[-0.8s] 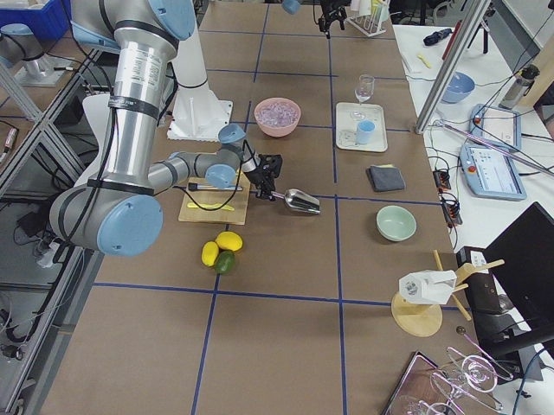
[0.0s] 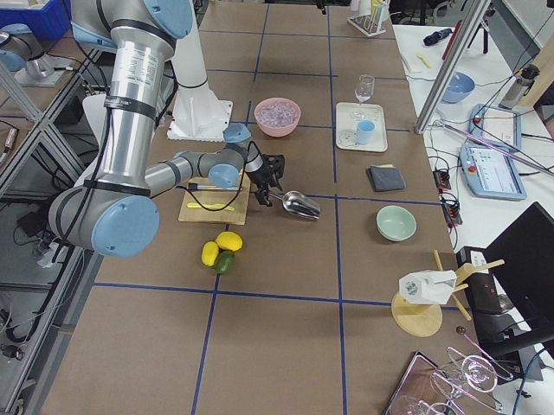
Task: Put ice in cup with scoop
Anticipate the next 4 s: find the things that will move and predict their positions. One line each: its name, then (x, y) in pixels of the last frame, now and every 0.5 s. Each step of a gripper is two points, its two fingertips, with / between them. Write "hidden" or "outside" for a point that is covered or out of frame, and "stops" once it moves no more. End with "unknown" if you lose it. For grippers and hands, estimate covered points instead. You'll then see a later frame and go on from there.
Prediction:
robot's left gripper: (331, 6)/(323, 16) outside/(320, 5) outside/(314, 0) outside/(306, 3) outside/(305, 4) outside/(305, 0) stops
robot's right gripper: (274, 188)/(271, 206) (287, 197)/(285, 218) (289, 221)/(291, 247) (287, 235)/(291, 263) (289, 241)/(293, 269) (289, 246)/(292, 274) (288, 250)/(291, 279) (294, 255)/(296, 284) (296, 253)/(297, 282)

